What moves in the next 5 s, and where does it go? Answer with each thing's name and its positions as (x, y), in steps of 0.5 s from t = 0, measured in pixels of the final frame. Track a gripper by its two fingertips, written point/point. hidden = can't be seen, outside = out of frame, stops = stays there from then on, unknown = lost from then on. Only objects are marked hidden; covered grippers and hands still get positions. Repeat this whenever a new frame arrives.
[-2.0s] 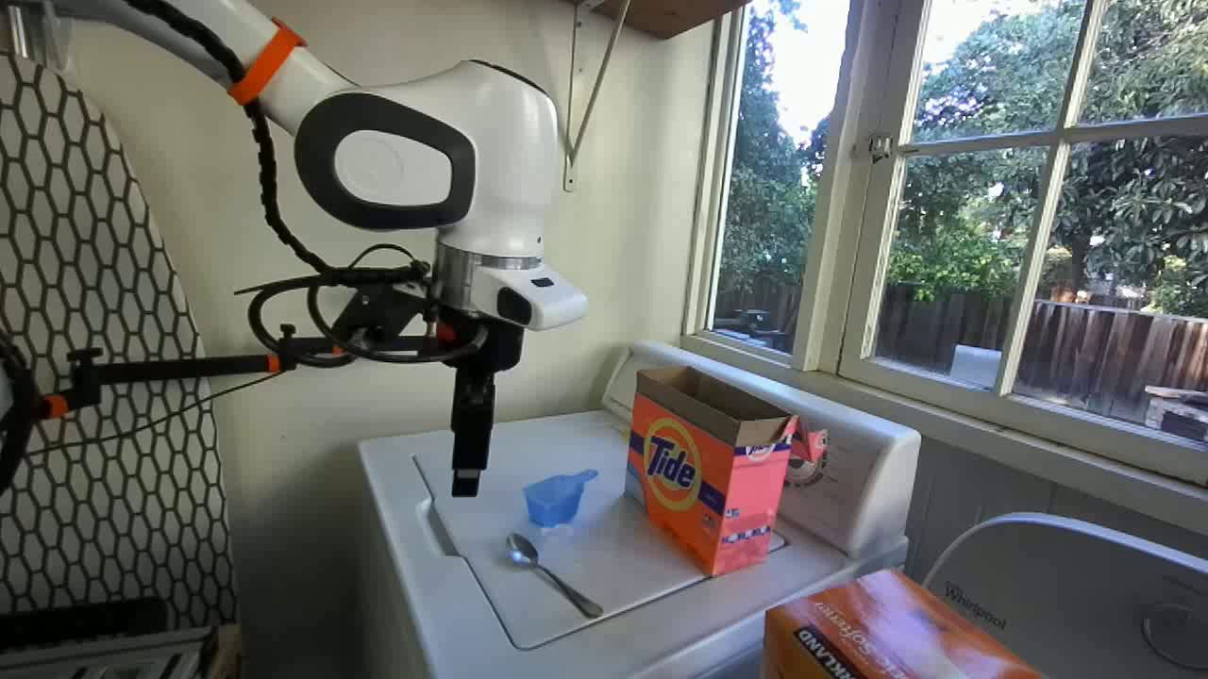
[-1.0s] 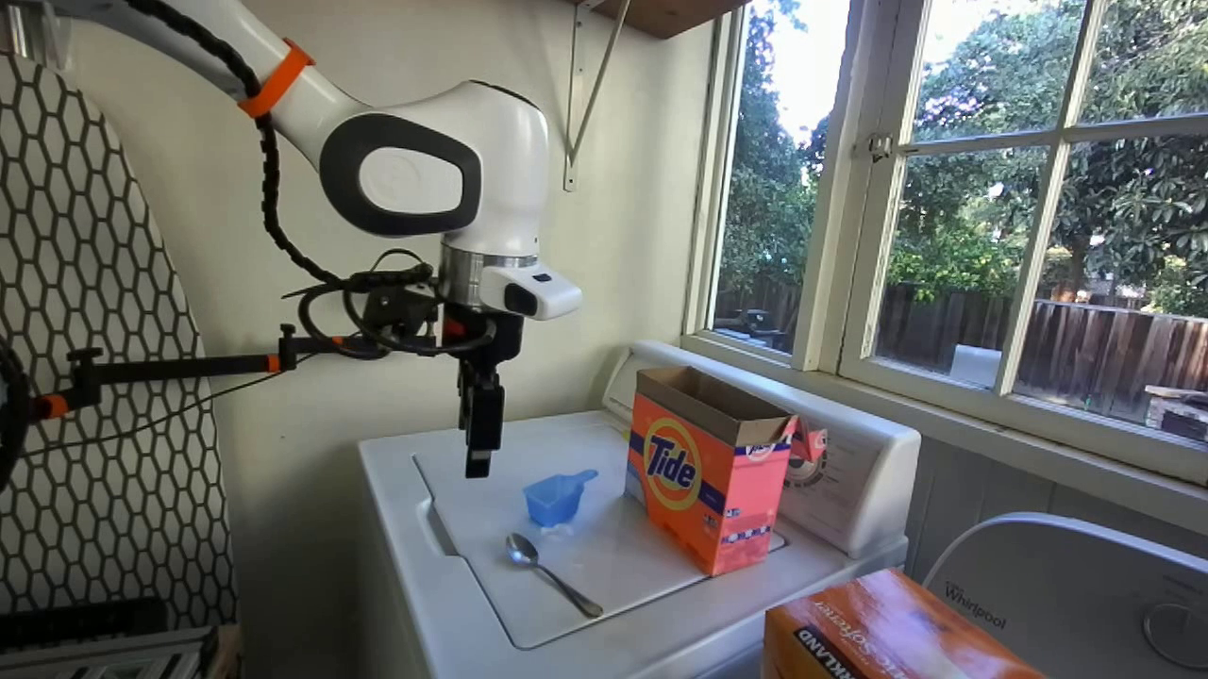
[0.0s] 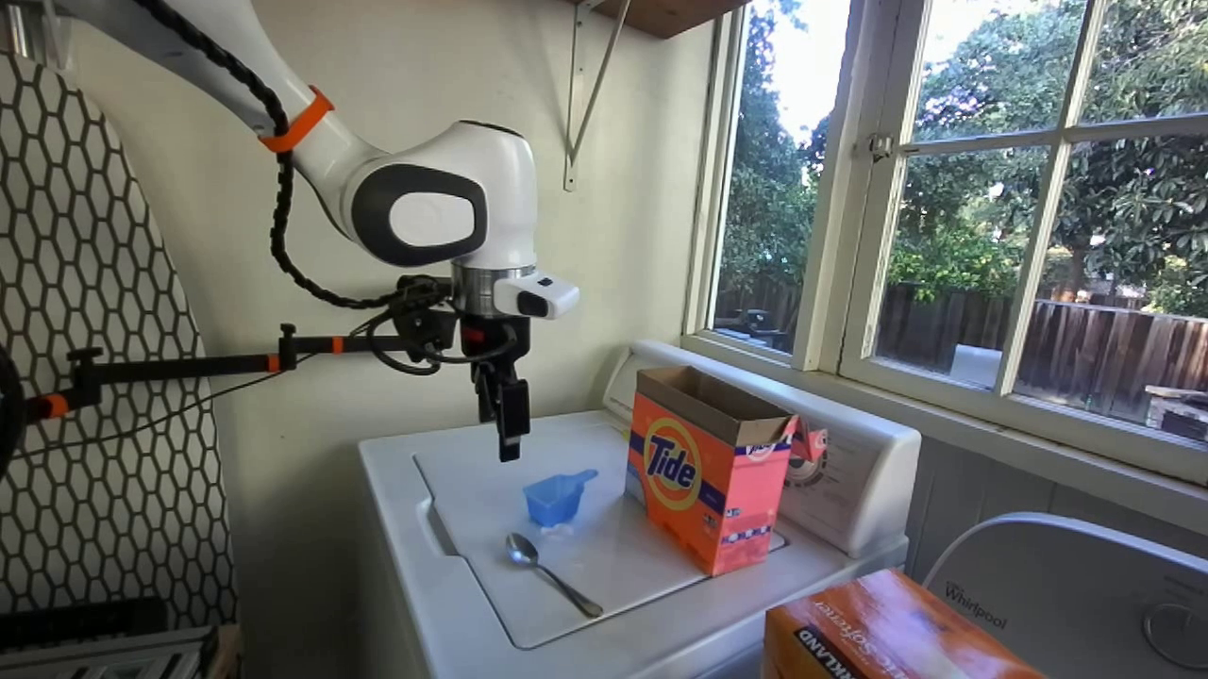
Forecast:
gripper: (510, 459)/(489, 424) (531, 442)/(510, 407) (531, 460)/(509, 425) (538, 478)/(513, 444) (553, 484)/(526, 453) (562, 481)/(534, 453) (569, 487)/(540, 460) (572, 498)/(552, 479) (570, 508)/(549, 485) (575, 501)/(561, 487) (569, 497)/(568, 496)

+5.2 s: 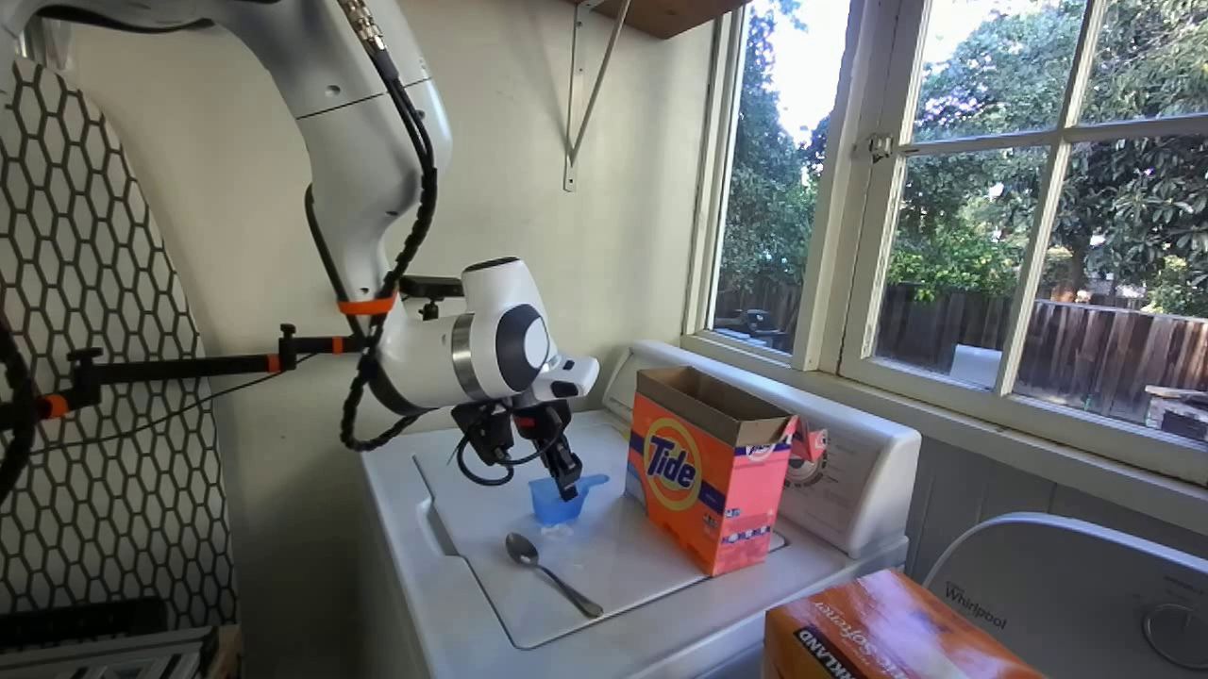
gripper: (570, 496)/(569, 495) (572, 507)/(559, 493) (567, 503)/(566, 502) (581, 492)/(579, 491) (589, 468)/(588, 467) (573, 478)/(571, 477) (559, 494)/(558, 493) (557, 493)/(556, 492) (559, 493)/(558, 492) (562, 491)/(560, 491) (551, 482)/(549, 482)

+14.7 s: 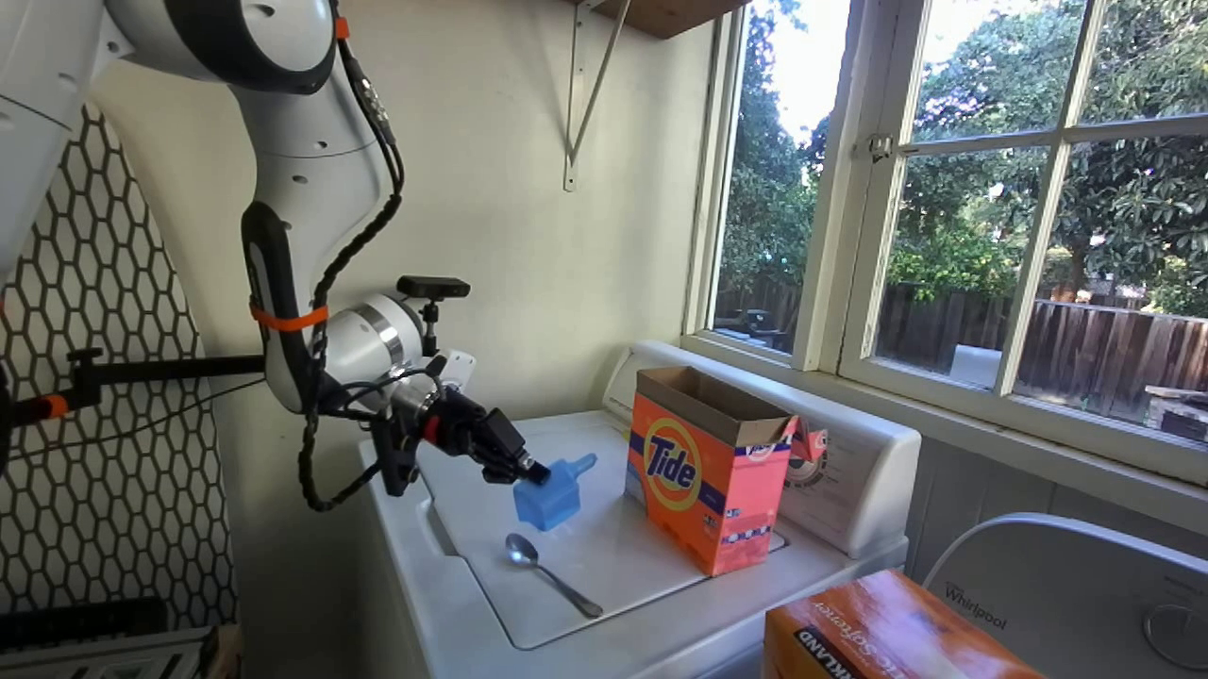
blue plastic measuring scoop: (549, 494) (546, 494) (543, 494) (542, 494) (543, 493) (540, 492) (537, 489) (537, 484) (539, 480) stops
gripper: (548, 476)/(548, 478) (544, 475)/(543, 477) (541, 476)/(540, 478) (541, 478)/(541, 480) (542, 474)/(542, 476) (539, 473)/(539, 475) (534, 470)/(534, 472) (534, 463)/(534, 466) (536, 461)/(536, 463) stops

